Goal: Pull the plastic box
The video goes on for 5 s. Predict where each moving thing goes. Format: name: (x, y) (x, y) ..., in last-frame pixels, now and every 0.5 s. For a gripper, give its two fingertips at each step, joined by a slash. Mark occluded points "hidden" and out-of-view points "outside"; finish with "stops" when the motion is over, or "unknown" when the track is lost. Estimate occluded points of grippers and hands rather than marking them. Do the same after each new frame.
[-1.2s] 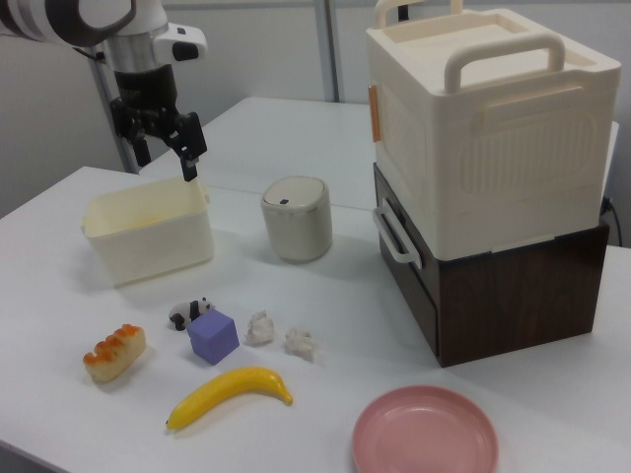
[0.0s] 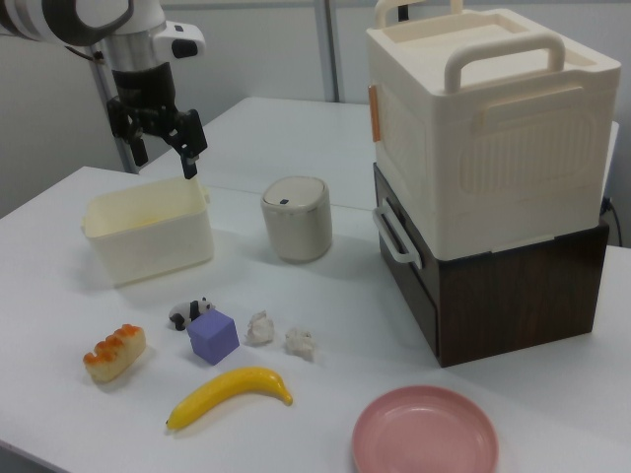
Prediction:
cream plastic box: (149, 230) (149, 230) (149, 230) (149, 230) (149, 230) (149, 230) (152, 234) (157, 240) (162, 245) stops
robot gripper: (141, 164)/(190, 177) (129, 174)/(177, 180) (117, 184)/(164, 182) (108, 196)/(154, 187) (110, 213)/(158, 201) (113, 230)/(162, 216) (119, 238)/(168, 224) (127, 244)/(175, 229) (134, 246)/(182, 232) (136, 195)/(178, 198) (146, 167)/(185, 180)

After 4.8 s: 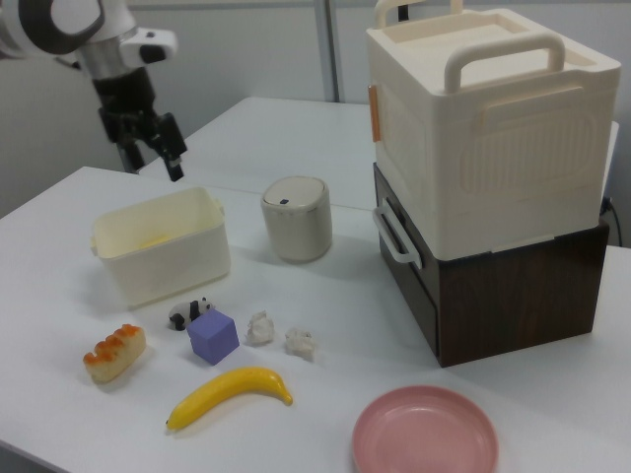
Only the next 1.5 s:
robot gripper: (137, 168)/(176, 179) (156, 166)/(195, 180) (175, 164)/(213, 180) (177, 161)/(217, 175)

